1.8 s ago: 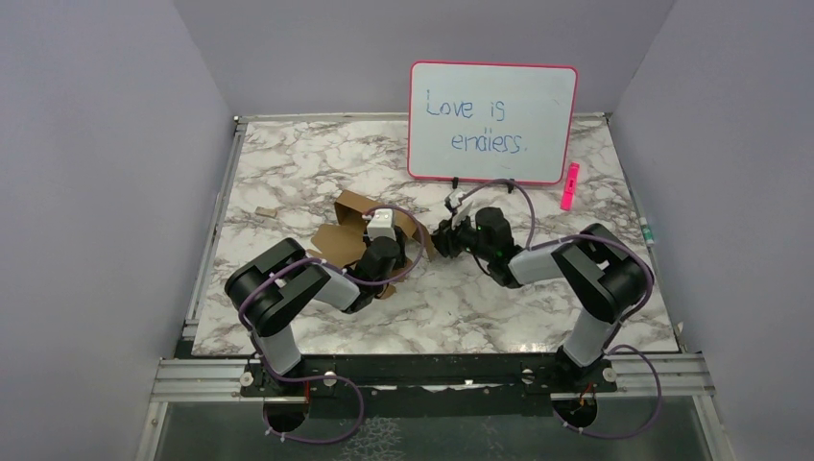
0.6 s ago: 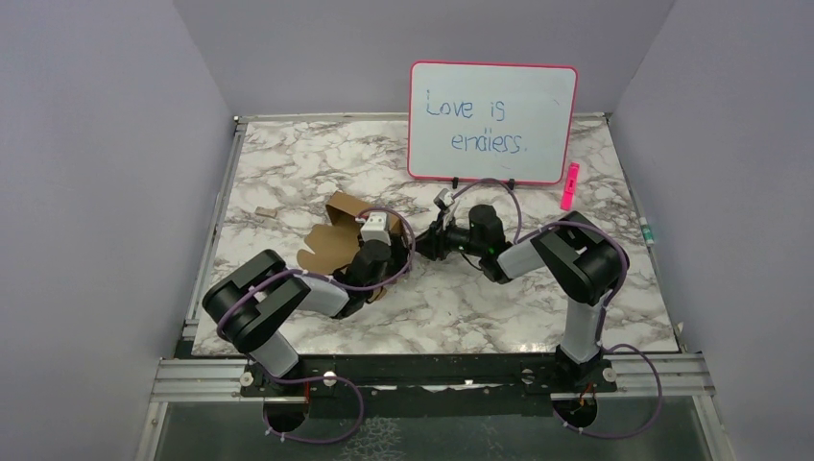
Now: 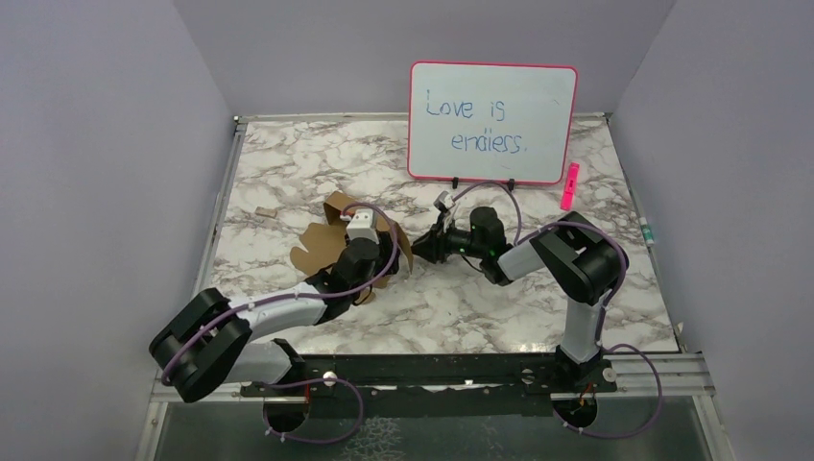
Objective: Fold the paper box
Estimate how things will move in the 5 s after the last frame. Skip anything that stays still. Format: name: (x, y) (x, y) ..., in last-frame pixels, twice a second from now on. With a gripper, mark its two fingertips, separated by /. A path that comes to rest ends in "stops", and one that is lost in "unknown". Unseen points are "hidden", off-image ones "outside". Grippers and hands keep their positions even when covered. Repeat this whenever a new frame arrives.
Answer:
brown cardboard box: (350, 246) (350, 246) (352, 248) (354, 250) (355, 252) (354, 255) (352, 255) (352, 255) (362, 256) (375, 255) (393, 260)
robot's left gripper: (380, 250)/(397, 249) (361, 274)/(374, 273) (372, 276)/(382, 275) (386, 281)/(396, 281) (380, 266)/(401, 268) (332, 220)/(362, 214) (303, 211)/(325, 199) (313, 214)/(324, 208) (327, 219)/(334, 214) (336, 224)/(342, 220) (350, 236)/(358, 232)
robot's right gripper: (409, 249)/(412, 245) (407, 253)/(410, 248) (403, 255)/(407, 250) (404, 254)/(408, 249) (403, 251)/(408, 245) (402, 250)/(407, 243) (400, 248)/(405, 241) (397, 246)/(402, 238) (397, 245)/(403, 235) (402, 239)/(408, 230) (415, 229)/(418, 226)

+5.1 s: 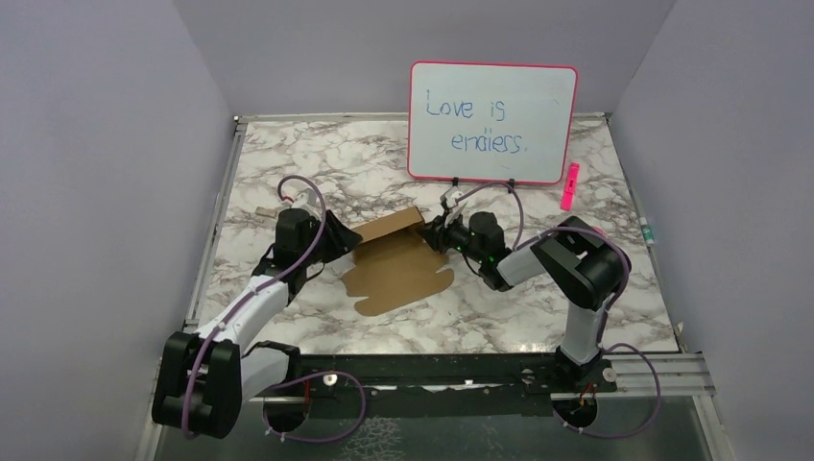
brown cardboard box: (397, 261) (401, 270) (405, 279) (410, 288) (412, 287) (417, 284) (422, 282) (425, 279) stops
robot's left gripper: (350, 241)/(361, 236) (342, 227)/(365, 221) (381, 243)/(403, 241) (393, 242)/(406, 242) (395, 242)/(408, 241) (400, 244)/(413, 243) (403, 244)/(415, 243) (401, 245)/(418, 245) (389, 239)/(411, 239) (379, 265)/(401, 266) (374, 284)/(397, 284)
robot's right gripper: (416, 230)/(419, 227) (417, 241)/(419, 239) (418, 246)/(420, 243) (415, 249)/(419, 244) (415, 244)/(419, 240) (419, 238)/(423, 235) (425, 231)/(430, 229) (419, 233)/(431, 227) (429, 240)/(449, 232) (445, 248)/(468, 242) (445, 258)/(466, 253)

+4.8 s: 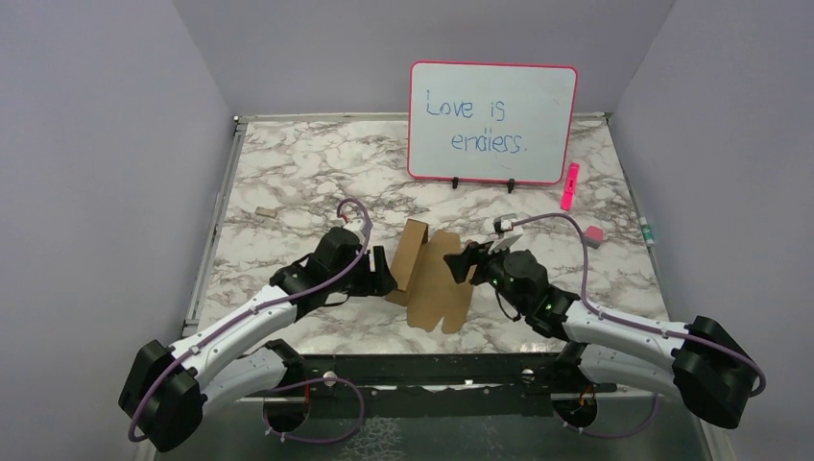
robot's left gripper: (374, 284)/(396, 285) (377, 286)/(397, 287) (373, 281)/(397, 281) (375, 264)/(404, 266) (386, 254)/(416, 258) (392, 251)/(417, 255) (389, 251)/(409, 252) (378, 254)/(396, 252) (386, 244)/(413, 244) stops
robot's right gripper: (446, 254)/(467, 249) (444, 263)/(465, 257) (444, 267)/(467, 262) (448, 275)/(476, 273) stops

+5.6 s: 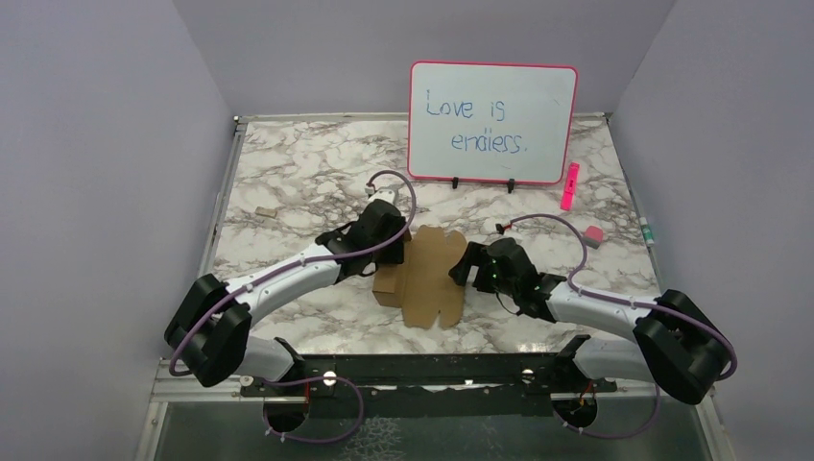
brown cardboard box: (421, 274) (418, 270) (417, 267) (408, 237) (410, 233) (412, 241) stops
robot's left gripper: (383, 247)/(401, 249) (378, 249)/(396, 248) (371, 246)/(398, 244) (343, 228)/(380, 226) (312, 221)/(352, 224) (299, 224)/(339, 226) (318, 226)/(355, 234) (329, 214)/(363, 230) (348, 200)/(370, 224) (361, 213)/(371, 228) (368, 220)/(370, 223)
robot's right gripper: (451, 271)/(478, 276) (448, 271)/(463, 274) (446, 263)/(447, 263) (435, 223)/(435, 223) (424, 206)/(424, 206) (414, 225)/(415, 221) (436, 232)/(443, 212) (461, 246)/(474, 222) (463, 243)/(473, 226) (463, 240)/(465, 235) (461, 233)/(461, 233)

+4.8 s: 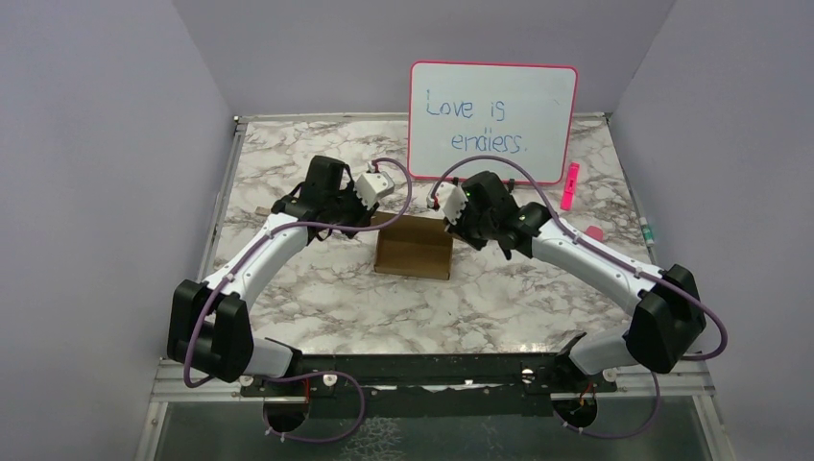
robot's left gripper: (367, 219)/(370, 223) (369, 223)/(369, 223) (372, 221)/(372, 221) (381, 226)/(381, 226) (383, 235)/(383, 235) (382, 258)/(383, 258) (367, 265)/(384, 265) (351, 245)/(380, 248) (356, 234)/(386, 237) (357, 260)/(384, 260) (360, 266)/(385, 264)
robot's right gripper: (462, 234)/(462, 234) (457, 231)/(457, 231) (451, 229)/(452, 228) (453, 229)/(453, 229) (452, 235)/(452, 235) (453, 257)/(456, 257) (450, 258)/(468, 258) (453, 244)/(480, 241) (441, 237)/(468, 231) (445, 259)/(470, 253) (449, 275)/(470, 270)

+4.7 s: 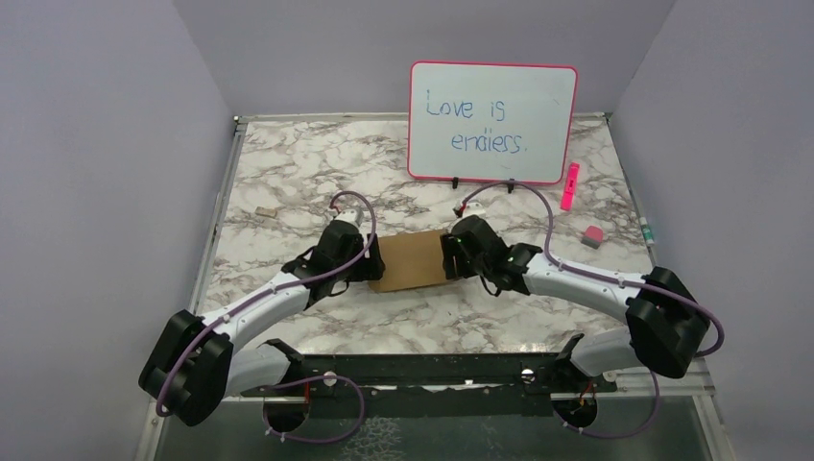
robot's left gripper: (357, 266)/(383, 265) (356, 266)/(383, 264) (348, 217)/(383, 220) (361, 209)/(392, 216) (371, 221)/(398, 228) (380, 225)/(403, 231) (382, 226)/(403, 231) (383, 226)/(404, 231) (365, 216)/(392, 221) (336, 244)/(365, 238) (330, 231)/(359, 226)
robot's right gripper: (445, 264)/(468, 258) (447, 270)/(471, 264) (442, 256)/(476, 249) (443, 264)/(473, 259) (436, 278)/(462, 266) (421, 293)/(439, 266) (422, 280)/(431, 256) (423, 267)/(425, 261) (423, 263)/(423, 262) (418, 272)/(420, 265) (428, 277)/(431, 260)

